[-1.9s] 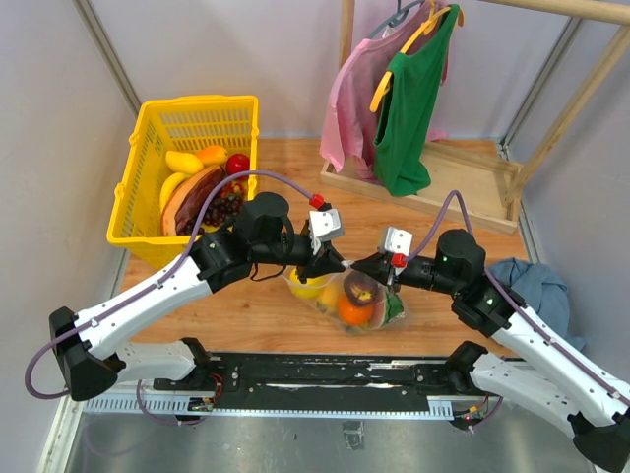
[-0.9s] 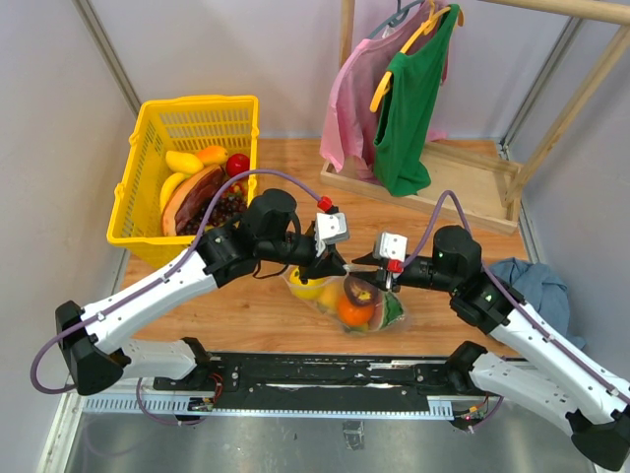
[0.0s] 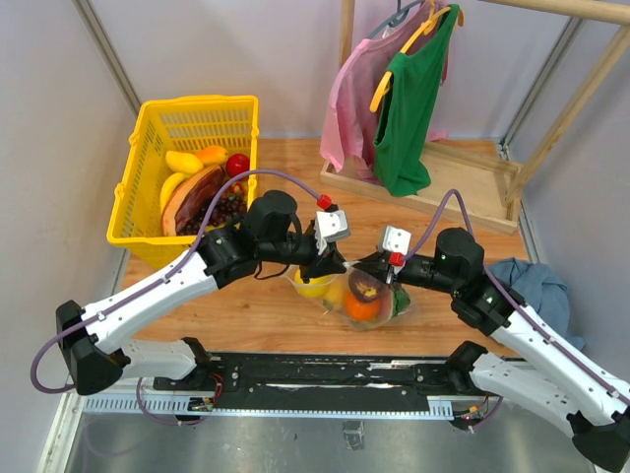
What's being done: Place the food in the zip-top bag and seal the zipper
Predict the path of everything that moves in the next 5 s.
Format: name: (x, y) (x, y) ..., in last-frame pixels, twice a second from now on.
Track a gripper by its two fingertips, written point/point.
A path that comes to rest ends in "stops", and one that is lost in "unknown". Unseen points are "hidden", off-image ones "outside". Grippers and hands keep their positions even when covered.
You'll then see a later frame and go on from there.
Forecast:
clear zip-top bag of toy fruit: (351, 294) (350, 288) (332, 281) (342, 288) (349, 291) (350, 289) (348, 286) (344, 276) (349, 281) (350, 286) (351, 289)
robot's left gripper: (346, 269)/(346, 270) (336, 262)/(337, 264) (339, 256)/(339, 258) (360, 266)/(360, 267) (340, 255)/(348, 271) (307, 257)/(319, 271) (305, 261)/(305, 261) (315, 268)/(315, 268) (300, 261)/(302, 262) (312, 241)/(325, 258) (349, 247)/(355, 269)
robot's right gripper: (353, 263)/(353, 263) (360, 254)/(361, 253) (353, 262)/(359, 247) (365, 263)/(366, 262) (377, 264)/(378, 264) (379, 264)/(379, 264) (381, 261)/(381, 261) (370, 257)/(370, 256) (377, 252)/(378, 251) (370, 259)/(370, 258) (367, 260)/(368, 260)

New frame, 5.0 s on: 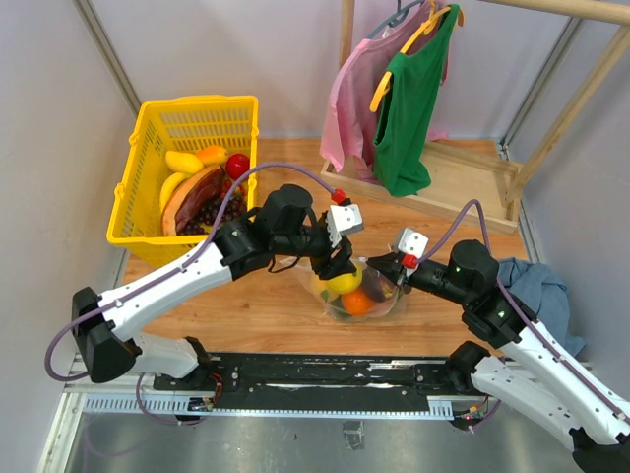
clear zip-top bag of toy fruit: (351, 289) (350, 289) (350, 289) (336, 287) (336, 285) (347, 280) (361, 274) (361, 270) (355, 263) (347, 257) (333, 250)
robot's left gripper: (351, 249)/(357, 270) (363, 265)/(364, 273) (363, 267)/(363, 268) (347, 266)/(348, 267) (331, 269)/(331, 270) (321, 269)/(321, 270) (316, 274)/(317, 275) (318, 271)/(319, 272) (309, 280)/(310, 280) (299, 277)/(300, 277) (278, 268)/(296, 267)
robot's right gripper: (367, 261)/(367, 260) (367, 261)/(367, 261) (369, 260)/(370, 259) (377, 253)/(377, 253) (388, 246)/(389, 246) (405, 239)/(405, 238) (423, 234)/(424, 234) (394, 233)/(405, 227) (392, 235)/(428, 217) (419, 233)/(462, 220) (438, 236)/(483, 230)

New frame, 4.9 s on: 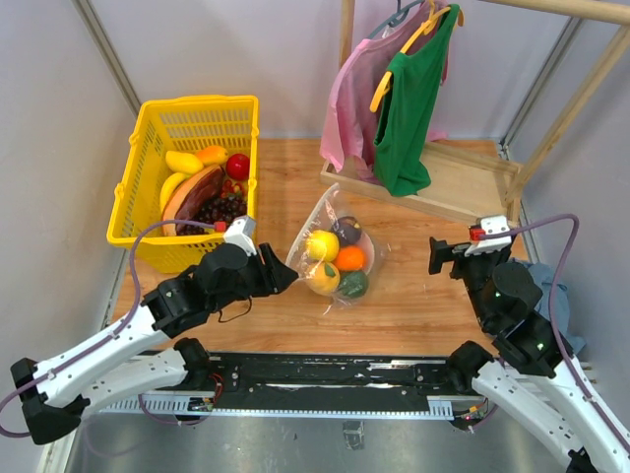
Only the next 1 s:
clear zip-top bag of toy fruit: (336, 250) (322, 247) (315, 245)
robot's left gripper: (283, 274)/(296, 273) (238, 226)/(271, 226) (202, 197)/(240, 190)
robot's right gripper: (432, 236)/(476, 229) (455, 235)/(502, 234) (457, 235)/(505, 234)

